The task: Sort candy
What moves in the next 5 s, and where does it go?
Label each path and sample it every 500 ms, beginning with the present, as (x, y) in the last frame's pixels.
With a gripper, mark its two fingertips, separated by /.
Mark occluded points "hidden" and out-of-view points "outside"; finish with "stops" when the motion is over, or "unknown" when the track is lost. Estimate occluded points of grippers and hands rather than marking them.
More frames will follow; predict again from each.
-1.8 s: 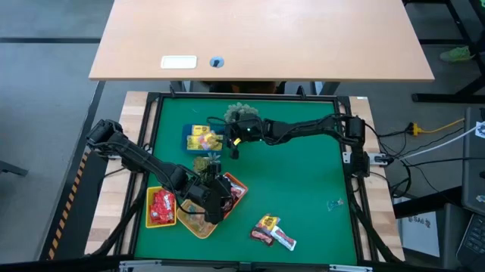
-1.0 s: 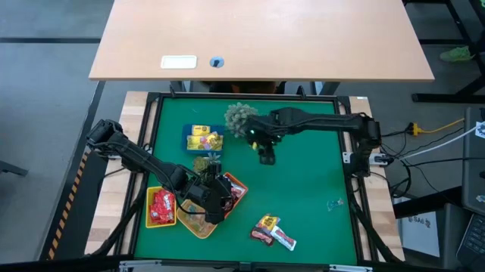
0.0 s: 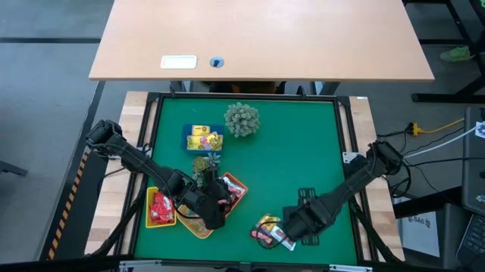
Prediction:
white and red candy bar: (283, 238) (283, 238) (283, 237) (283, 236) (283, 235) (273, 227) (256, 215) (238, 202) (226, 197) (226, 205) (226, 205)
robot's left gripper: (231, 196)/(232, 205) (237, 200)/(238, 209) (240, 195)/(241, 204) (242, 188)/(244, 197) (243, 184)/(246, 193) (244, 183)/(246, 192) (244, 183)/(246, 192) (236, 184)/(237, 193) (212, 182)/(213, 192) (209, 189)/(210, 199) (211, 190)/(211, 199)
robot's right gripper: (304, 224)/(304, 211) (293, 253)/(296, 240) (290, 246)/(293, 233) (285, 244)/(288, 232) (284, 240)/(287, 230) (285, 233)/(286, 229) (266, 206)/(266, 203) (244, 199)/(243, 195) (231, 194)/(229, 191) (232, 197)/(228, 187) (280, 200)/(277, 188)

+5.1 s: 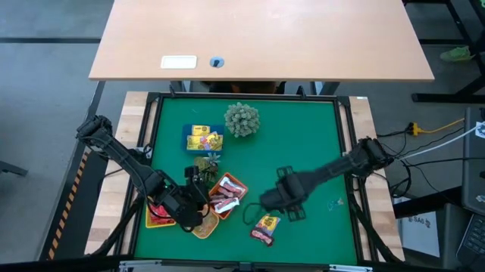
small clear-wrapped candy: (335, 204) hidden hidden hidden hidden hidden (249, 202) (248, 201) (245, 201) stops
robot's left gripper: (211, 190)/(212, 200) (213, 187)/(214, 196) (214, 185)/(215, 194) (214, 185)/(215, 194) (214, 185)/(215, 194) (221, 179)/(222, 188) (233, 195)/(230, 204) (241, 191)/(238, 201) (243, 191)/(240, 201) (243, 192)/(240, 201) (242, 196)/(242, 197)
robot's right gripper: (289, 200)/(286, 188) (325, 205)/(326, 193) (338, 208)/(338, 196) (341, 208)/(341, 197) (339, 204)/(339, 203) (312, 212)/(312, 212) (265, 209)/(264, 208) (251, 205)/(251, 204) (242, 204)/(242, 204) stops

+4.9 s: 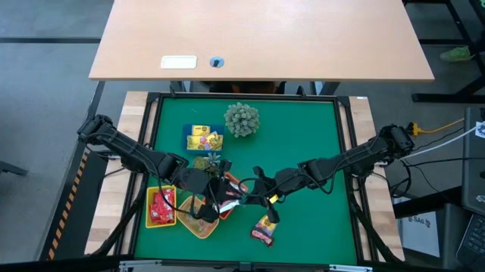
small clear-wrapped candy: (242, 200) (242, 200) (230, 202) (216, 212) (202, 221) stops
yellow candy packet: (267, 224) (267, 224) (267, 224) (267, 224) (267, 224) (267, 224) (267, 224) (268, 221) (262, 213) (239, 177) (221, 140)
robot's left gripper: (242, 195)/(241, 198) (242, 196)/(242, 196) (227, 204)/(227, 204) (195, 214)/(195, 214) (190, 205)/(190, 209) (193, 202)/(193, 209) (194, 203)/(194, 210) (196, 200)/(196, 207) stops
robot's right gripper: (242, 204)/(242, 204) (243, 207)/(241, 201) (251, 210)/(247, 197) (259, 209)/(256, 196) (261, 209)/(258, 196) (268, 217)/(264, 205) (271, 221)/(267, 209) (271, 218)/(268, 212) (267, 212)/(267, 212) (244, 174)/(244, 173) (222, 132)/(222, 132)

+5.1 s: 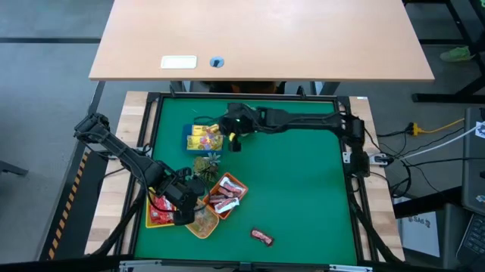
robot's left gripper: (197, 198)/(197, 205) (197, 198)/(197, 205) (197, 198)/(197, 205) (199, 197)/(199, 204) (216, 198)/(215, 205) (218, 201)/(216, 209) (210, 218)/(207, 225) (205, 231)/(201, 238) (209, 227)/(205, 234) stops
robot's right gripper: (219, 131)/(219, 130) (217, 128)/(217, 127) (216, 131)/(217, 124) (222, 144)/(222, 134) (259, 208)/(254, 198) (271, 235)/(267, 224) (275, 235)/(272, 223) (288, 225)/(286, 212) (286, 242)/(288, 229) (275, 249)/(279, 237) (268, 243)/(271, 232)

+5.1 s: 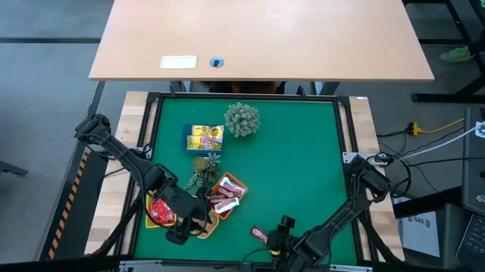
dark brown and pink candy bar: (261, 236) (259, 236) (263, 225) (262, 212) (251, 194) (246, 186) (243, 185) (241, 186) (239, 186) (237, 187) (231, 189)
robot's left gripper: (211, 225)/(207, 232) (211, 225)/(207, 232) (214, 221)/(210, 228) (227, 202)/(224, 210) (232, 192)/(231, 200) (234, 186)/(234, 193) (230, 185)/(230, 192) (231, 185)/(231, 192) (231, 188)/(231, 189) (231, 189)/(231, 189) (223, 189)/(223, 189)
robot's right gripper: (267, 244)/(270, 232) (267, 242)/(269, 234) (270, 238)/(270, 237) (271, 214)/(271, 213) (260, 198)/(260, 198) (255, 185)/(255, 185) (254, 186)/(254, 186) (248, 184)/(248, 184) (247, 185)/(247, 185) (247, 190)/(247, 185) (251, 188)/(250, 180)

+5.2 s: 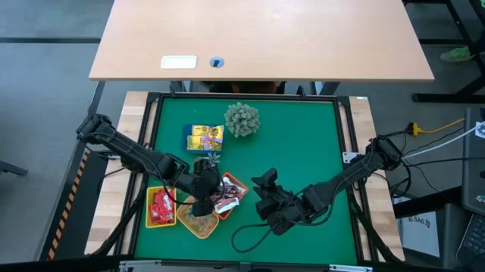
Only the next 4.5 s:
robot's left gripper: (219, 192)/(219, 192) (216, 190)/(216, 193) (221, 188)/(222, 194) (225, 163)/(225, 165) (195, 131)/(195, 131) (178, 134)/(178, 134) (189, 143)/(189, 143) (195, 146)/(195, 146) stops
robot's right gripper: (253, 187)/(252, 179) (254, 187)/(252, 179) (254, 185)/(253, 177) (259, 163)/(259, 160) (303, 125)/(303, 125) (326, 123)/(326, 123) (310, 147)/(311, 147) (304, 155)/(304, 155) (300, 160)/(300, 160) (299, 161)/(299, 161)

